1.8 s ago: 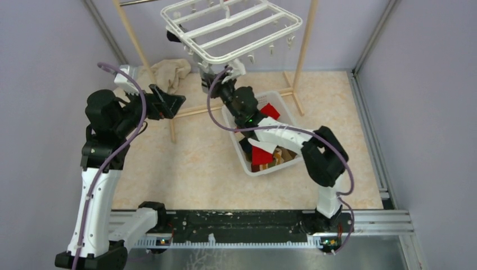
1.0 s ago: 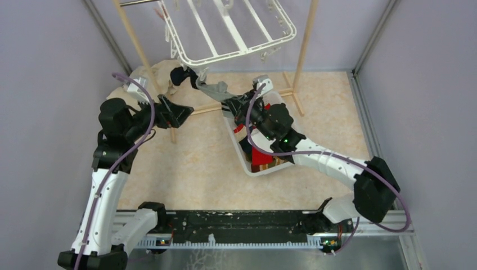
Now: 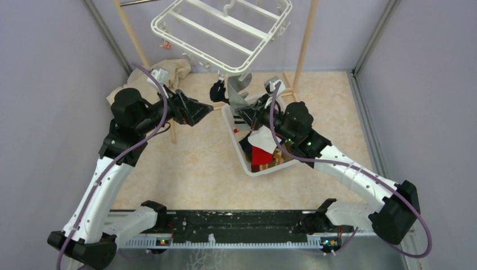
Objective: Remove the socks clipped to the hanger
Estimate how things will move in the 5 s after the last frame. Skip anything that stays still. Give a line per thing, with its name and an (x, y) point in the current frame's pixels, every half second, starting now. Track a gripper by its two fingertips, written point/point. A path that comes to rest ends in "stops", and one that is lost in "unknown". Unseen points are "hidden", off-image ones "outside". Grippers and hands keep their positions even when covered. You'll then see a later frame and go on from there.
grey striped sock: (238, 98) (231, 105) (222, 112) (203, 90) (193, 78) (190, 67) (189, 71) (186, 76) (191, 84) (199, 92) (209, 99)
navy sock with red cuff: (218, 92) (206, 89) (193, 86) (180, 75) (173, 56) (170, 43) (170, 49) (166, 54) (166, 59) (168, 64) (174, 72)
white clip hanger: (223, 28) (227, 27) (232, 25) (231, 20) (233, 21) (235, 22) (234, 21) (231, 20) stops
robot's left gripper: (199, 101)/(212, 107) (201, 100)/(215, 106) (203, 101)/(216, 106) (199, 101)/(214, 106) (183, 104)/(203, 106) (183, 96)/(203, 95) (185, 90)/(203, 90) (190, 77)/(190, 77) (200, 93)/(200, 93) (209, 99)/(209, 99) (224, 112)/(224, 112)
robot's right gripper: (237, 109)/(237, 108) (228, 120)/(229, 120) (226, 123)/(228, 121) (220, 133)/(228, 126) (220, 124)/(229, 118) (228, 123)/(238, 117) (233, 124)/(243, 118) (236, 123)/(246, 117) (230, 130)/(239, 123) (228, 130)/(239, 123) (235, 126)/(246, 119)

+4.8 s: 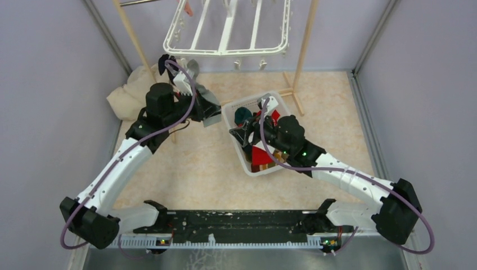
grey striped sock: (205, 97) (215, 102) (224, 102) (225, 102) (224, 102) (224, 103) (227, 105) (231, 108) (232, 109) stops
navy sock with red cuff: (168, 69) (182, 76) (185, 82) (185, 85) (185, 84) (181, 80) (185, 83) (190, 86) (195, 89) stops
robot's left gripper: (219, 107)/(219, 107) (230, 115)/(230, 115) (241, 113)/(241, 113) (244, 118)/(244, 118) (245, 118)/(245, 118) (234, 119)/(242, 121) (220, 118)/(231, 120) (202, 101)/(220, 104) (201, 88)/(221, 91) (206, 79)/(225, 83) (208, 74)/(227, 79)
robot's right gripper: (230, 130)/(241, 122) (237, 126)/(248, 118) (234, 132)/(246, 122) (237, 128)/(246, 120) (236, 126)/(238, 124) (237, 126)/(237, 126) (243, 127)/(243, 127) (244, 129)/(244, 129) (244, 130)/(244, 129) stops

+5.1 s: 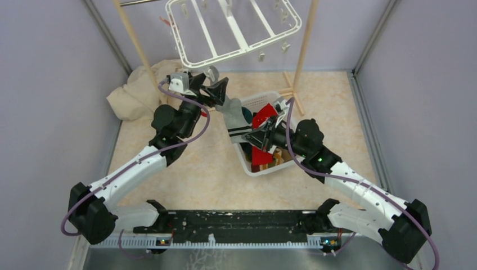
grey striped sock: (232, 112) (232, 113) (231, 113) (231, 113) (231, 113) (232, 115) (234, 119) (248, 136) (259, 131) (267, 130) (268, 133)
robot's left gripper: (207, 73)/(227, 77) (206, 66)/(226, 71) (199, 66)/(221, 70) (196, 66)/(217, 69) (200, 62)/(218, 65) (204, 62)/(217, 64) (209, 62)/(212, 63) (209, 64)/(212, 64) (212, 63)/(217, 65) (224, 65)/(234, 69) (229, 71)/(241, 76)
robot's right gripper: (243, 134)/(243, 134) (243, 136)/(243, 136) (243, 137)/(243, 136) (243, 137)/(243, 137) (243, 138)/(243, 138) (243, 139)/(243, 139) (243, 140)/(244, 140) (246, 139)/(246, 139) (252, 108)/(252, 108) (257, 106)/(257, 106) (257, 119)/(257, 119)

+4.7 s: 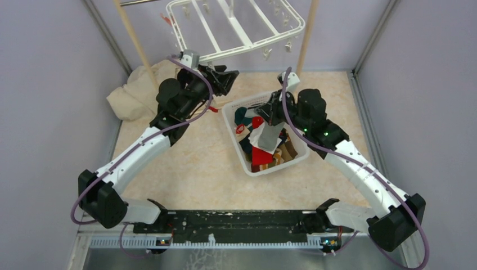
grey striped sock: (268, 131) (269, 134) (267, 137) stops
robot's left gripper: (227, 67)/(238, 71) (229, 76)/(241, 81) (228, 86)/(239, 93) (225, 92)/(237, 99) (214, 96)/(230, 105) (195, 106)/(214, 110) (183, 117)/(204, 119) (182, 115)/(203, 116) (187, 106)/(206, 108) (194, 97)/(211, 101) (201, 97)/(211, 100)
robot's right gripper: (256, 108)/(256, 108) (257, 122)/(257, 122) (254, 133)/(259, 131) (256, 126)/(270, 121) (261, 122)/(275, 119) (262, 146)/(273, 144) (262, 133)/(277, 129) (263, 127)/(277, 121) (262, 129)/(276, 123) stops

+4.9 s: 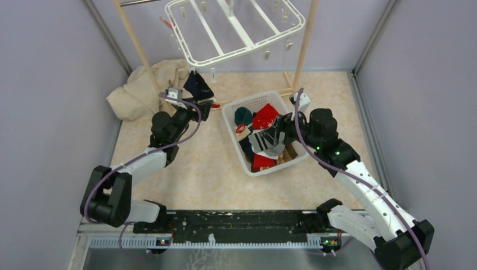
navy sock with red cuff: (200, 89) (202, 86) (209, 91) (219, 91) (228, 90) (239, 86) stops
robot's left gripper: (200, 97)/(212, 100) (206, 96)/(206, 96) (217, 105)/(217, 105) (225, 101)/(225, 101) (231, 102)/(231, 102) (245, 98)/(245, 98) (243, 95)/(243, 95) stops
robot's right gripper: (261, 131)/(275, 125) (261, 131)/(274, 126) (259, 125)/(271, 120) (262, 114)/(273, 110) (270, 104)/(283, 101) (274, 102)/(288, 99) (285, 90)/(302, 86) (272, 75)/(289, 69) (264, 73)/(280, 68) (263, 74)/(278, 69) (271, 81)/(286, 75)

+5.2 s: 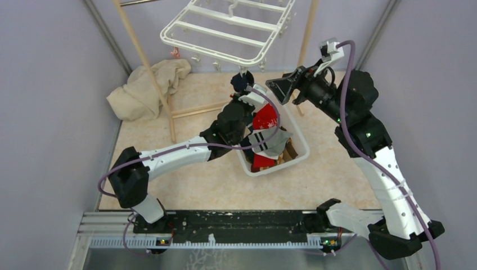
robot's right gripper: (268, 80)/(283, 74) (258, 75)/(271, 71) (243, 75)/(257, 69) (236, 72)/(252, 65) (235, 68)/(252, 62) (234, 65)/(248, 60) (233, 65)/(239, 63) (234, 66)/(236, 65) (231, 66)/(241, 62) (229, 65)/(242, 60) (234, 62)/(238, 60)

